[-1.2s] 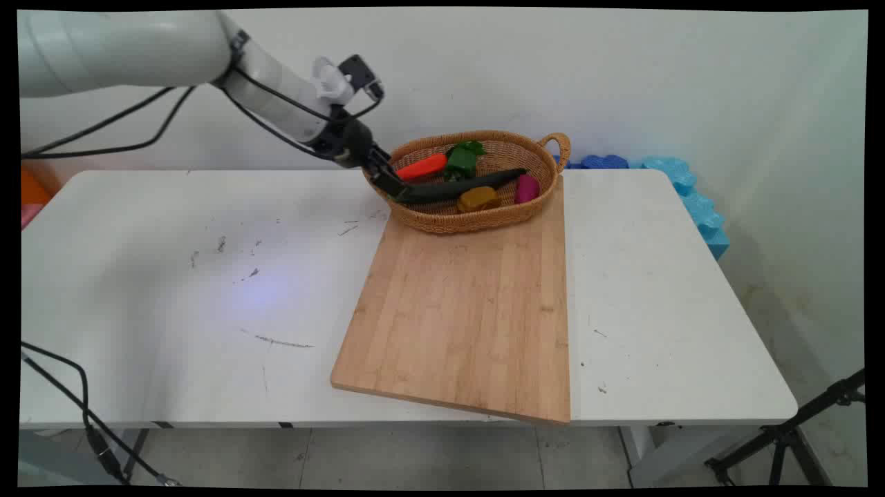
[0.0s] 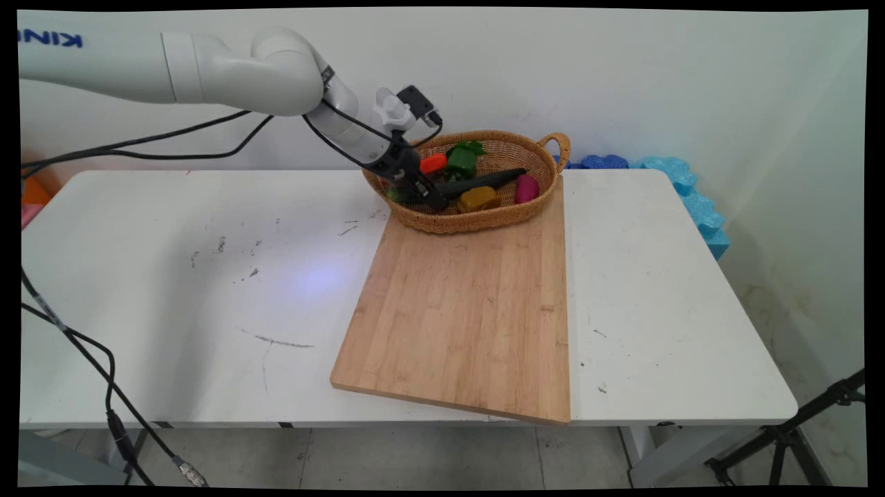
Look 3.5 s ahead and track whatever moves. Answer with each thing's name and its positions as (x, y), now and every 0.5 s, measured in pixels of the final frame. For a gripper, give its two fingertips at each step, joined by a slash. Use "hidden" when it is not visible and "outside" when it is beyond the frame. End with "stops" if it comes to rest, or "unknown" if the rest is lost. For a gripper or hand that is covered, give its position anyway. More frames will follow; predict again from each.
long dark green cucumber: (456, 188) (455, 181) (454, 174) (450, 177) (441, 198) (432, 219) (436, 265) (440, 313)
black robot gripper: (437, 211)/(448, 200) (435, 202)/(446, 191) (434, 193)/(444, 183) (428, 193)/(437, 182) (414, 215)/(422, 197) (399, 236)/(406, 213) (397, 279)/(405, 254) (396, 323)/(404, 296)

